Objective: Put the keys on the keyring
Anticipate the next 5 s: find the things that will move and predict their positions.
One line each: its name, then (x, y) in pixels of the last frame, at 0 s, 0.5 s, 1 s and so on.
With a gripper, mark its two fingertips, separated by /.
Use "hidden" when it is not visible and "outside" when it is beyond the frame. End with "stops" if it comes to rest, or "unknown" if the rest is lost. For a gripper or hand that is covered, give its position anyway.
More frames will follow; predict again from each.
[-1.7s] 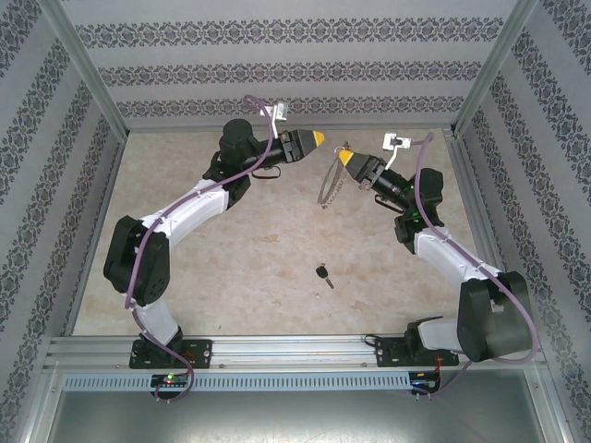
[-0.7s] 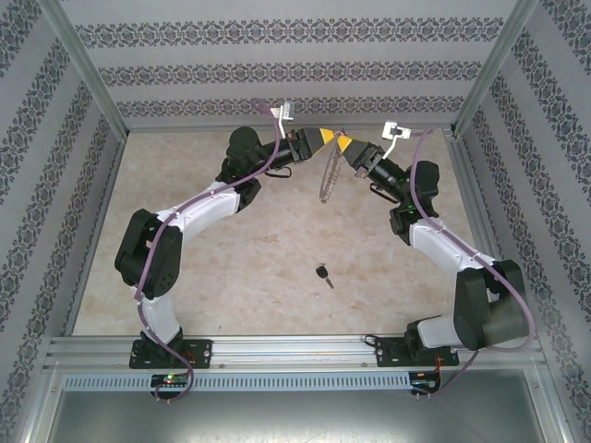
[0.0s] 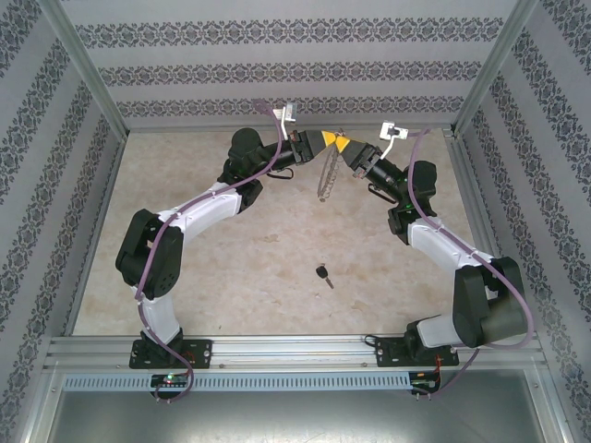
large metal keyring holder: (330, 168) (341, 173) (346, 180) (340, 190) (335, 196) (334, 190) (334, 185) (333, 179) (331, 173) stops
robot's left gripper: (334, 137)/(334, 137) (335, 143)/(335, 143) (339, 157)/(339, 157) (337, 163)/(337, 163) (337, 163)/(337, 163) (336, 162)/(337, 162) (315, 140)/(319, 141) (326, 141)/(329, 141) (330, 139)/(331, 139) stops
robot's right gripper: (338, 139)/(338, 139) (350, 136)/(352, 136) (351, 147)/(352, 145) (347, 156)/(348, 155) (344, 162)/(344, 162) (342, 163)/(342, 163) (348, 152)/(348, 152) (345, 142)/(345, 142) (341, 138)/(341, 138) stops

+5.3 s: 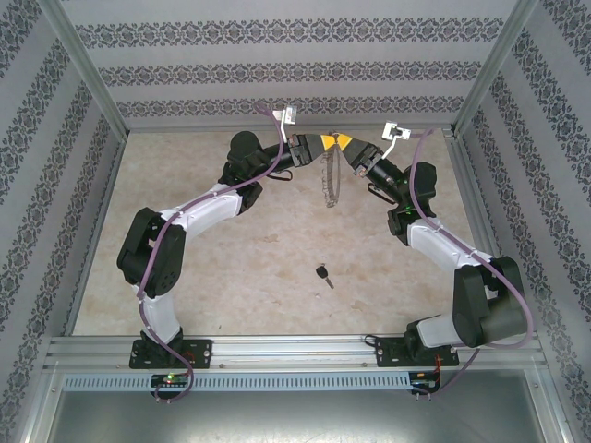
large metal keyring holder: (331, 173) (335, 173) (338, 182) (336, 193) (337, 194) (339, 191) (337, 189) (334, 186) (330, 182) stops
robot's left gripper: (333, 140)/(333, 140) (334, 143)/(334, 143) (340, 153)/(340, 153) (339, 163)/(339, 163) (339, 164)/(339, 164) (339, 163)/(339, 163) (335, 157)/(337, 159) (329, 142)/(330, 143) (330, 142)/(331, 142) stops
robot's right gripper: (340, 137)/(340, 137) (341, 136)/(343, 137) (353, 147)/(355, 147) (349, 157)/(351, 157) (346, 160)/(346, 159) (344, 160)/(345, 160) (344, 160)/(344, 160) (349, 152)/(349, 152) (341, 143)/(341, 143) stops

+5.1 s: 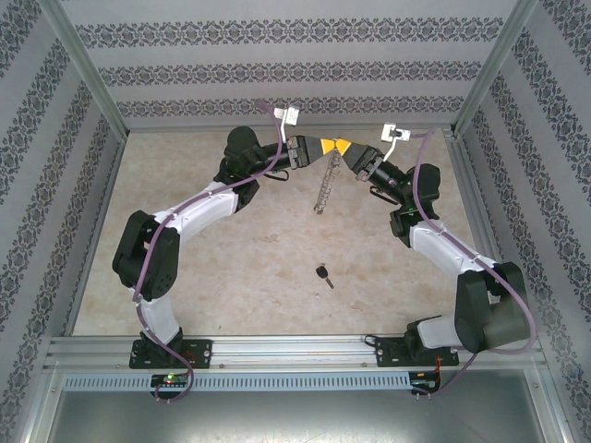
large metal keyring holder: (328, 180) (331, 182) (320, 187) (309, 192) (298, 197) (296, 198) (292, 197) (297, 194) (313, 197) stops
black-headed key: (324, 275) (324, 275) (324, 275) (324, 275) (324, 275) (324, 275) (328, 257) (340, 198) (335, 190) (334, 186) (328, 183)
robot's left gripper: (333, 144)/(333, 144) (332, 152)/(332, 152) (316, 159)/(316, 159) (304, 164)/(305, 165) (293, 172)/(293, 172) (292, 171)/(292, 171) (292, 171)/(292, 171) (297, 166)/(297, 167) (312, 163)/(313, 163) (318, 166)/(318, 166) (319, 167)/(319, 167)
robot's right gripper: (338, 142)/(338, 142) (358, 145)/(360, 145) (352, 202)/(359, 207) (328, 255)/(340, 259) (312, 262)/(323, 265) (317, 262)/(323, 264) (328, 246)/(328, 246) (344, 181)/(344, 181) (338, 178)/(339, 178) (339, 173)/(339, 173) (326, 167)/(327, 167)

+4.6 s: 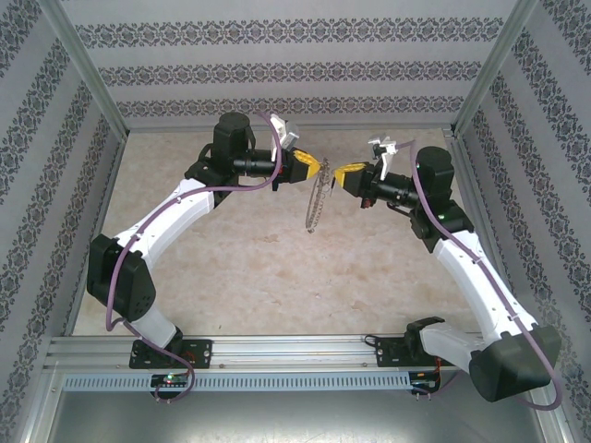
robot's right gripper: (336, 173)/(336, 173) (325, 167)/(325, 167) (324, 166)/(324, 165) (329, 165)/(329, 165) (328, 171)/(328, 170) (328, 177)/(331, 173) (348, 165)/(353, 160) (331, 162)/(334, 157) (329, 163)/(331, 158) (328, 169)/(329, 165) (327, 167)/(327, 167)

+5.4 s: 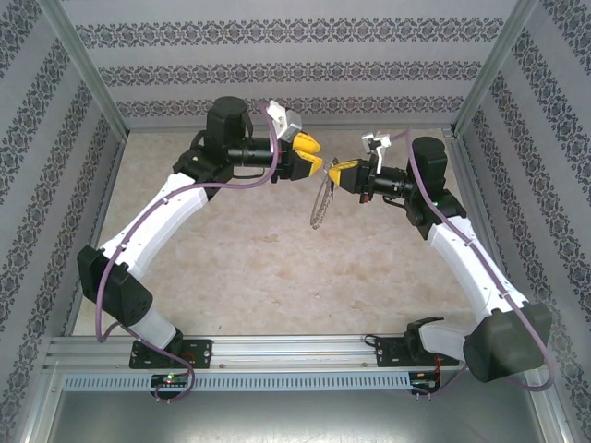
black-headed key: (331, 186) (329, 186) (327, 188) (325, 188) (323, 188) (326, 185) (330, 182) (331, 174) (332, 171) (333, 170) (329, 174)
robot's left gripper: (319, 149)/(322, 162) (316, 162)/(317, 174) (317, 164)/(318, 175) (321, 170)/(321, 173) (320, 169)/(320, 174) (320, 174)/(320, 175) (324, 171)/(324, 171) (327, 164)/(327, 164) (327, 156)/(327, 156) stops
robot's right gripper: (330, 172)/(330, 172) (329, 174)/(330, 174) (324, 176)/(324, 175) (322, 177)/(322, 176) (322, 177)/(322, 177) (322, 178)/(322, 178) (324, 176)/(326, 173) (338, 166)/(345, 161) (335, 163)/(342, 160) (338, 160)/(338, 160) (332, 169)/(332, 169)

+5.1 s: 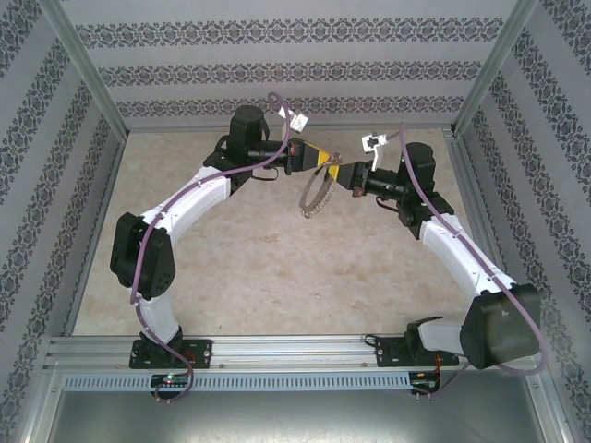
large metal keyring holder: (319, 187) (325, 181) (327, 178) (326, 176) (321, 175) (313, 175) (321, 178) (327, 185) (318, 192) stops
black-headed key: (329, 174) (334, 163) (336, 159) (334, 160) (332, 160) (331, 158) (331, 162) (330, 171) (327, 175) stops
robot's left gripper: (327, 155)/(327, 155) (327, 147)/(327, 147) (327, 143)/(327, 144) (327, 144)/(327, 144) (327, 143)/(327, 144) (327, 144)/(327, 144) (325, 144)/(326, 145) (308, 136)/(312, 141) (311, 158)/(313, 160) (317, 165)/(319, 166) (320, 159)/(320, 159)
robot's right gripper: (329, 170)/(330, 170) (322, 181)/(328, 178) (343, 157)/(349, 155) (342, 142)/(345, 142) (333, 150)/(334, 150) (329, 149)/(330, 149) (331, 147)/(331, 148) (324, 162)/(325, 162) stops

